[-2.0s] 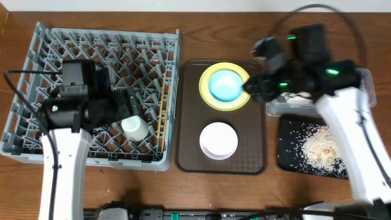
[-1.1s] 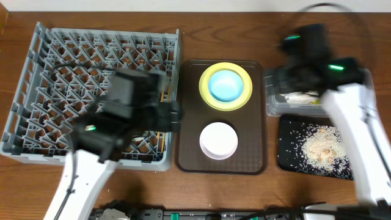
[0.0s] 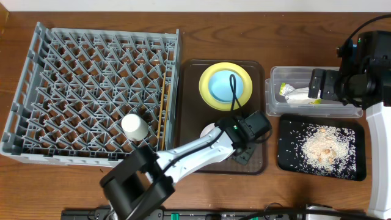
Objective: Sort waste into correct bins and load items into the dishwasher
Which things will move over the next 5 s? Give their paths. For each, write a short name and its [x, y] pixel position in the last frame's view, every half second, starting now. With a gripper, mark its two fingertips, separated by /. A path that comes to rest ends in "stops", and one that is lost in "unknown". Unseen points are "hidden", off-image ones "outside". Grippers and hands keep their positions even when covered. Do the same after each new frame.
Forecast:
pale pink bowl: [219, 141] [212, 116] [205, 92] [169, 75] [139, 62] [129, 64] [126, 71] [124, 73] [121, 73] stops
robot's left gripper: [235, 148]/[244, 154] [236, 150]/[237, 150] [228, 87]/[230, 87] [158, 37]/[159, 36] [139, 51]/[139, 50] [122, 51]/[122, 50] [108, 58]/[106, 50] [105, 51]/[105, 50] [134, 65]/[135, 65] [162, 61]/[171, 59] [224, 80]/[235, 84]

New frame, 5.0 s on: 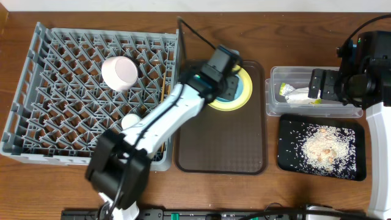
light blue bowl: [225, 86] [225, 86] [205, 61] [185, 36] [167, 33] [164, 49] [157, 55] [155, 59] stops
robot's left gripper: [224, 80]/[235, 84] [241, 88]/[250, 92] [241, 89]/[242, 89] [219, 30]/[220, 30] [156, 15]/[156, 15] [161, 33]/[161, 32] [139, 36]/[137, 25] [135, 19]/[133, 10] [209, 58]/[209, 58] [246, 99]/[259, 104] [238, 95]/[252, 101]

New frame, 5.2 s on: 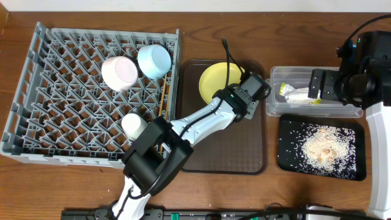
yellow plate: [225, 86] [213, 77] [200, 68] [188, 68] [174, 73] [161, 78] stops
robot's left gripper: [238, 97]/[251, 103] [240, 103]/[243, 105] [237, 74]/[238, 74] [167, 66]/[168, 66] [151, 63]/[151, 63] [151, 74]/[153, 71] [145, 71]/[152, 61] [120, 64]/[144, 55] [105, 66]/[132, 53] stops
robot's right gripper: [311, 85]/[347, 91] [311, 85]/[347, 91] [311, 85]/[347, 91] [311, 85]/[347, 91] [311, 85]/[347, 91] [311, 85]/[347, 91] [311, 85]/[347, 91] [311, 85]/[347, 91] [312, 85]/[349, 91] [363, 111]/outside [307, 118]/[355, 113]

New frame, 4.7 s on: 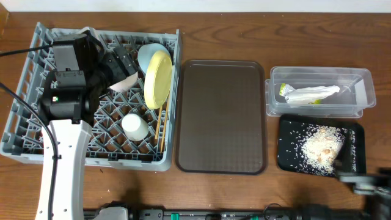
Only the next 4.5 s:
robot's left gripper: [104, 66]/[132, 53] [104, 66]/[132, 53] [104, 66]/[132, 53] [104, 66]/[132, 53] [104, 66]/[132, 53] [86, 107]/[118, 94] [86, 118]/[118, 114] [100, 119]/[128, 116] [106, 127]/[132, 121] [106, 127]/[132, 121]
robot's right gripper: [345, 122]/outside [298, 119]/[342, 114] [280, 128]/[314, 122] stops

